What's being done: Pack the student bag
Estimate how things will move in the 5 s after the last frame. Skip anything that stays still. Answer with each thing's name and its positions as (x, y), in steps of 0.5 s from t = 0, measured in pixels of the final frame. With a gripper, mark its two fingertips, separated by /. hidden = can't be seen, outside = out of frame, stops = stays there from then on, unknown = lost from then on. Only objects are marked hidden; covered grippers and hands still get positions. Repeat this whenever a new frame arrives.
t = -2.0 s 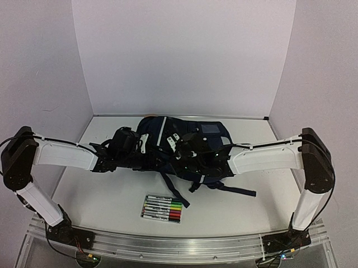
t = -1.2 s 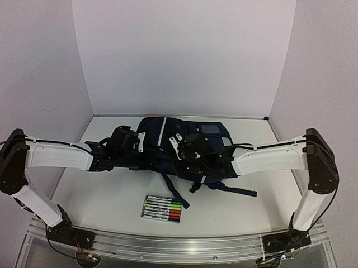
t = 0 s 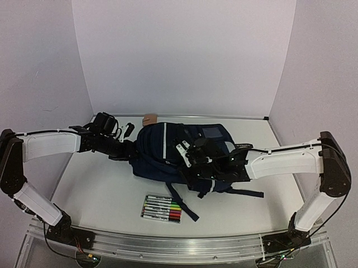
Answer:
navy blue backpack: (184, 156) (189, 158) (189, 158) (189, 159) (186, 162) (185, 165) (187, 166) (188, 166) (189, 165) (193, 158) (181, 149)
left gripper: (139, 154)/(139, 156) (145, 162)/(144, 164) (142, 162)/(142, 164) (140, 162)/(139, 164) (134, 156)/(134, 158) (132, 154)/(132, 156) (132, 154)/(132, 156) (133, 155)/(133, 157) (136, 153)/(135, 155) (145, 138)/(144, 140) (133, 116)/(132, 118)
right gripper: (180, 169)/(182, 173) (145, 164)/(154, 176) (140, 172)/(147, 182) (143, 170)/(146, 176) (151, 179)/(155, 184) (149, 180)/(153, 186) (139, 174)/(144, 181) (137, 171)/(142, 177) (146, 166)/(149, 170) (159, 151)/(162, 155) (160, 137)/(162, 141)

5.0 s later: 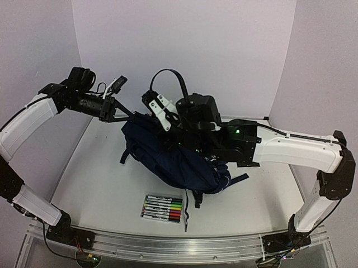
navy blue backpack: (181, 149) (179, 154) (176, 158) (172, 156) (175, 152) (182, 151) (189, 149) (194, 149) (194, 151) (196, 150) (195, 154)
left gripper: (133, 116)/(132, 118) (134, 122)/(133, 125) (132, 128)/(131, 130) (128, 136)/(127, 137) (133, 140)/(132, 142) (142, 144)/(141, 146) (151, 149)/(150, 151) (153, 149)/(152, 151) (149, 150)/(148, 151) (152, 148)/(151, 150) (152, 153)/(150, 158)
right gripper: (160, 137)/(162, 141) (157, 151)/(159, 154) (156, 160)/(158, 163) (157, 161)/(159, 165) (165, 162)/(167, 165) (170, 167)/(172, 170) (174, 172)/(176, 175) (181, 176)/(183, 179) (191, 175)/(194, 178) (193, 174)/(196, 178) (201, 166)/(204, 170)

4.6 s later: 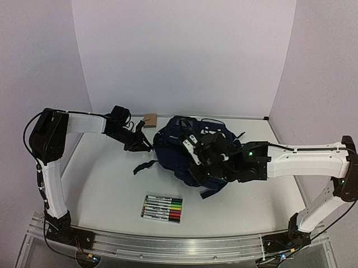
navy blue backpack: (196, 150) (195, 156) (194, 161) (193, 163) (191, 163) (185, 159) stops
pack of coloured markers: (162, 209) (161, 209) (161, 209) (159, 210) (155, 211) (145, 216) stops
left gripper: (153, 148)/(152, 150) (152, 154)/(149, 160) (152, 161)/(147, 170) (152, 165)/(149, 172) (153, 160)/(151, 163) (151, 126)/(144, 132) (139, 139)/(130, 150) (140, 154)/(134, 166) (138, 160)/(135, 165) stops
right gripper: (194, 174)/(196, 178) (203, 164)/(205, 168) (212, 153)/(215, 158) (218, 150)/(220, 156) (217, 155)/(219, 158) (200, 163)/(202, 167) (205, 172)/(210, 182) (202, 176)/(207, 185) (201, 176)/(204, 183) (189, 174)/(192, 180) (167, 171)/(170, 178)

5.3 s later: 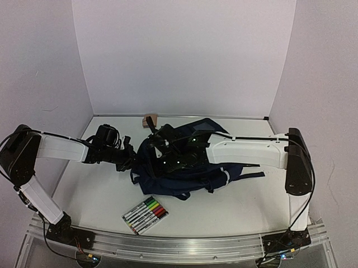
left gripper: (139, 161)/(138, 165) (141, 161)/(139, 165) (145, 161)/(142, 167) (150, 170)/(146, 176) (150, 170)/(146, 175) (150, 169)/(147, 173) (149, 168)/(147, 172) (146, 162)/(145, 166) (138, 146)/(138, 148) stops
right gripper: (152, 169)/(156, 176) (144, 162)/(149, 171) (166, 149)/(168, 163) (167, 156)/(171, 169) (166, 162)/(170, 174) (165, 167)/(170, 178) (165, 173)/(169, 181) (166, 173)/(169, 177) (178, 173)/(182, 178) (158, 163)/(164, 177) (145, 173)/(151, 182)

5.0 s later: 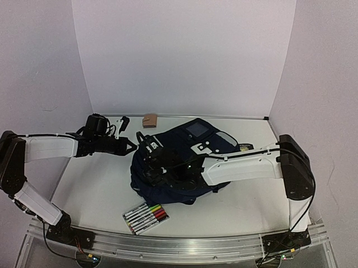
navy blue backpack: (185, 162) (185, 163) (185, 163) (183, 165) (183, 165) (187, 158) (191, 151) stops
pack of coloured markers: (146, 216) (146, 216) (146, 216) (146, 216) (146, 216) (146, 216) (146, 216) (146, 216) (148, 208) (144, 206) (157, 205)
left gripper: (138, 147)/(137, 149) (138, 145)/(138, 147) (139, 144)/(138, 145) (152, 134)/(151, 135) (157, 131)/(156, 133) (149, 151)/(148, 153) (144, 178)/(141, 180) (149, 206)/(140, 208) (149, 195)/(143, 201) (143, 193)/(141, 196) (149, 194)/(148, 195)
right gripper: (145, 173)/(151, 182) (150, 168)/(154, 174) (154, 163)/(157, 167) (171, 155)/(174, 159) (174, 153)/(177, 157) (178, 138)/(180, 141) (181, 123)/(182, 127) stops

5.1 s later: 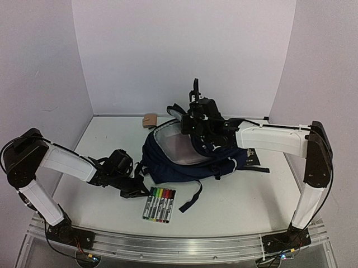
pack of coloured markers: (159, 205) (155, 209) (153, 214) (152, 213) (153, 212) (154, 213) (154, 212) (155, 204) (138, 174) (123, 155) (122, 145)
left gripper: (150, 194)/(149, 195) (147, 198)/(146, 199) (145, 200)/(144, 202) (147, 198)/(146, 200) (149, 195)/(148, 198) (152, 196)/(151, 198) (153, 195)/(152, 198) (151, 199)/(150, 200) (134, 169)/(133, 171) (119, 151)/(118, 152) (118, 141)/(117, 143)
right gripper: (183, 123)/(184, 127) (182, 125)/(184, 137) (178, 177)/(183, 183) (167, 187)/(170, 192) (157, 191)/(159, 194) (154, 196)/(156, 199) (156, 195)/(158, 197) (159, 187)/(161, 189) (167, 142)/(170, 152) (160, 142)/(166, 153) (163, 143)/(168, 151)

